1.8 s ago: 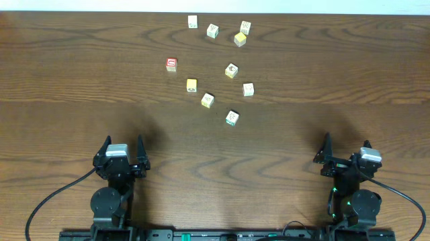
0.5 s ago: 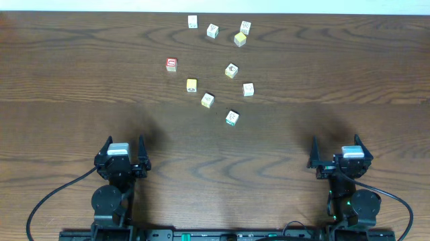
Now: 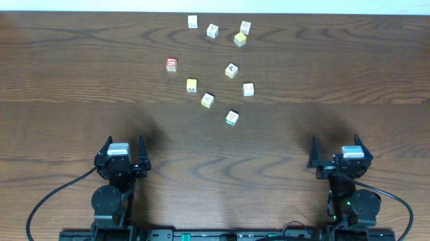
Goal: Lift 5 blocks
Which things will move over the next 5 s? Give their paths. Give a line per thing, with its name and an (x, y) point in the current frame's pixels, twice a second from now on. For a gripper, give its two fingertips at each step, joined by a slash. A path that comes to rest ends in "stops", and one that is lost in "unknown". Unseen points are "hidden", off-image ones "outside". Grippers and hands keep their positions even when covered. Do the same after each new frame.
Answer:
robot's right gripper: (314, 137)/(353, 135) (314, 137)/(353, 135) (305, 138)/(338, 135) (290, 146)/(311, 138) (292, 142)/(319, 130) (273, 94)/(304, 88) (263, 95)/(299, 83) (254, 82)/(288, 75) (233, 86)/(263, 79) (231, 86)/(260, 80) (232, 85)/(258, 81)

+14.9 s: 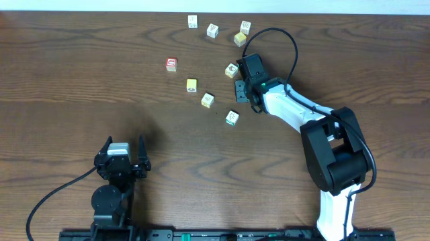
robot's right gripper: (241, 88)/(255, 86) (245, 88)/(251, 88) (254, 80)/(262, 80) (266, 96)/(275, 95) (277, 119)/(287, 118) (268, 142)/(276, 143) (248, 146)/(255, 146) (246, 145)/(253, 145) (249, 144)/(256, 144) (247, 143)/(255, 143) (244, 147)/(259, 147)

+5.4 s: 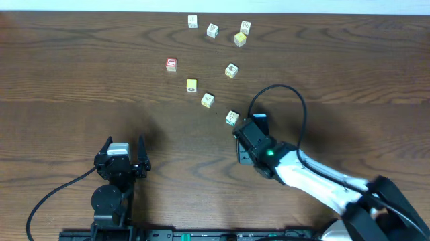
robot's right gripper: (241, 145)/(261, 144) (230, 138)/(261, 130) (230, 126)/(258, 114) (223, 132)/(243, 118) (225, 130)/(247, 113) (222, 122)/(245, 105) (219, 125)/(239, 110) (222, 124)/(236, 113) (224, 117)/(233, 110) (228, 121)/(239, 113) (229, 122)/(239, 114)

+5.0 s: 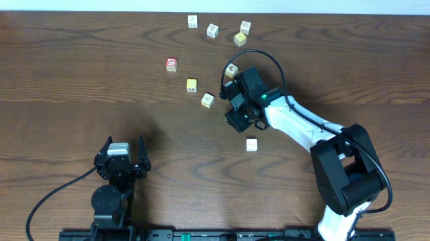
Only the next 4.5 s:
robot's right gripper: (229, 122)/(239, 114) (227, 123)/(235, 116) (229, 120)/(236, 114) (229, 116)/(234, 112) (243, 94)/(250, 91) (273, 126)/(281, 125) (268, 150)/(275, 149) (262, 143)/(268, 143) (260, 144)/(267, 143) (256, 143)/(265, 142)

